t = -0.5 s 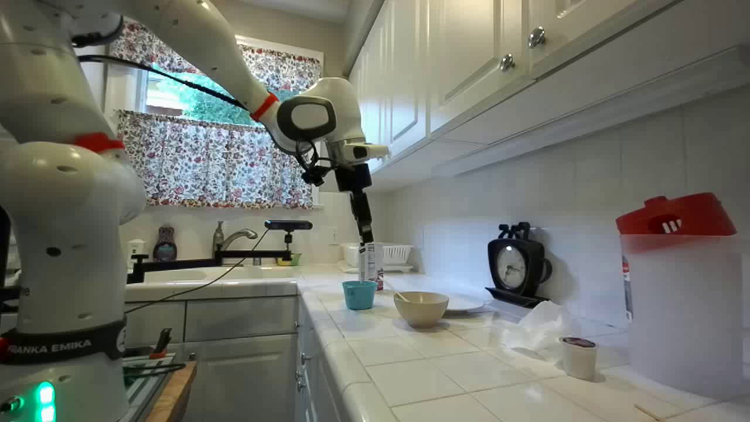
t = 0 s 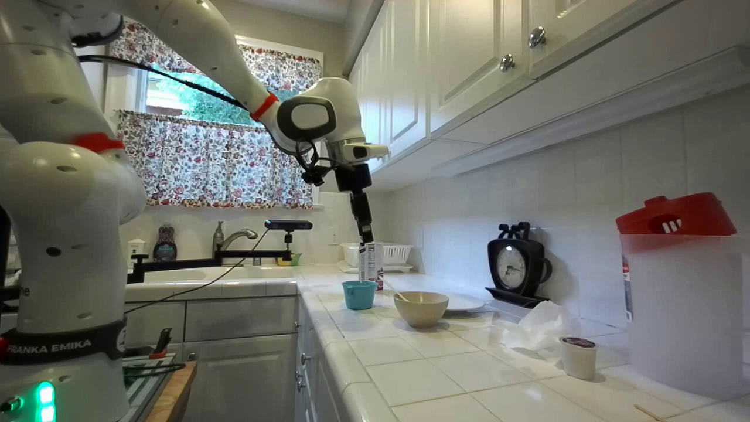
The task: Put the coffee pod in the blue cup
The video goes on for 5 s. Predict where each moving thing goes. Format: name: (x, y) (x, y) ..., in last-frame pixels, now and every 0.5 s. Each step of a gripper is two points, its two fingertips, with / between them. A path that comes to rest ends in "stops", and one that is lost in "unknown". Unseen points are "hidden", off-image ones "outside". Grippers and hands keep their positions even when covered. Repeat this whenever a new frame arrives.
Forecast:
gripper: (370, 241)/(365, 235) (374, 253)/(372, 245) (404, 265)/(407, 254) (451, 287)/(458, 273) (510, 308)/(514, 291) (571, 338)/(568, 317) (598, 341)/(590, 320) (592, 347)/(585, 327) (587, 356)/(582, 335) (586, 362)/(583, 346) (593, 360)/(591, 348)

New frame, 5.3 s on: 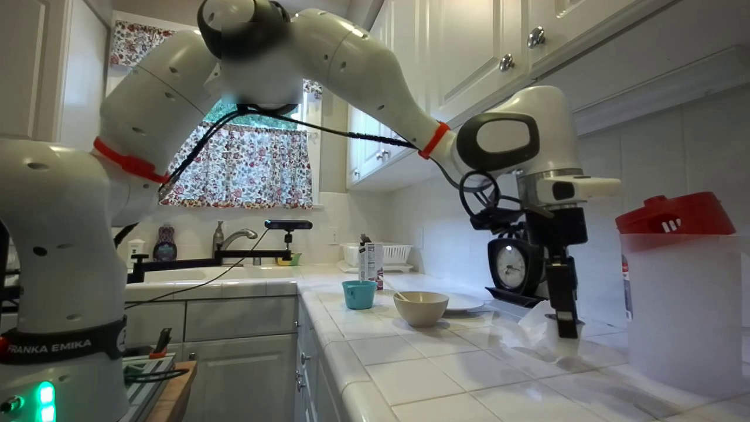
white coffee pod: (564, 335) (482, 291) (440, 269) (407, 257) (385, 262) (374, 266) (365, 270) (360, 279) hidden hidden hidden
gripper: (571, 337)/(572, 328) (485, 291)/(490, 286) (432, 263)/(435, 260) (410, 258)/(409, 255) (389, 264)/(386, 261) (373, 259)/(370, 258) (367, 266)/(365, 263) (364, 277)/(361, 273) (365, 288)/(362, 283) (364, 280)/(359, 273) (366, 253)/(362, 250)

